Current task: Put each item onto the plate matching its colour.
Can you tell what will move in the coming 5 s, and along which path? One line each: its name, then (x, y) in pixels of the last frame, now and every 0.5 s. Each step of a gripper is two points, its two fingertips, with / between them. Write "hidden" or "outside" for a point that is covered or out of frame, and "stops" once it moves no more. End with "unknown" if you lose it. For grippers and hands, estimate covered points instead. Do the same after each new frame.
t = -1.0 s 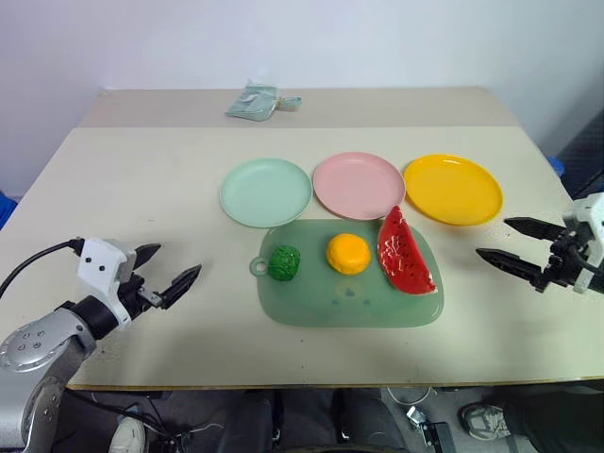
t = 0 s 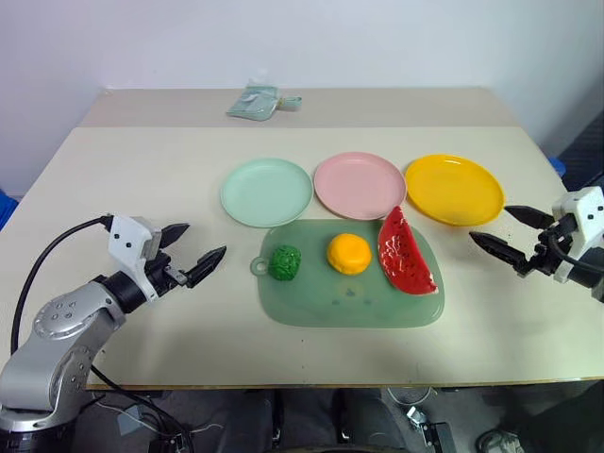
green toy vegetable: (285, 262) (285, 262) (272, 239) (251, 200) (232, 171) (238, 180) (244, 184) (241, 185) stops
yellow-orange round fruit: (350, 254) (350, 254) (350, 254) (350, 254) (350, 254) (352, 253) (371, 237) (411, 198) (445, 184) (457, 189) (457, 189)
left gripper: (190, 225)/(226, 246) (238, 231)/(263, 264) (254, 217)/(274, 250) (239, 186)/(263, 209) (227, 165)/(253, 182) (255, 187)/(276, 218) (285, 211)/(302, 251) (299, 200)/(320, 238) (311, 194)/(338, 231) (305, 199)/(332, 234) (285, 220)/(307, 258)
right gripper: (504, 207)/(468, 232) (422, 212)/(399, 253) (377, 226)/(359, 272) (366, 230)/(347, 278) (355, 228)/(333, 273) (358, 224)/(333, 263) (376, 214)/(351, 246) (419, 181)/(394, 206) (447, 166)/(428, 188) (471, 143)/(441, 163) (428, 232)/(396, 256)

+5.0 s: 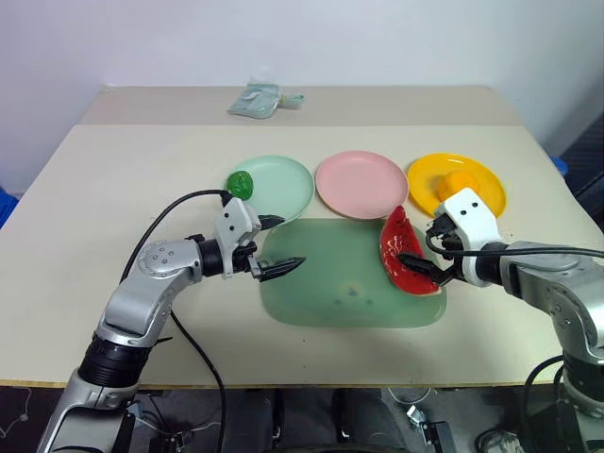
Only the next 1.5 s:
red watermelon slice: (406, 255) (401, 233) (363, 184) (355, 183)
left gripper: (285, 220)/(307, 258) (287, 221)/(309, 260) (251, 221)/(278, 253) (215, 215)/(250, 242)
right gripper: (428, 232)/(396, 256) (421, 221)/(399, 231) (372, 165)/(362, 183) (417, 158)/(395, 184)

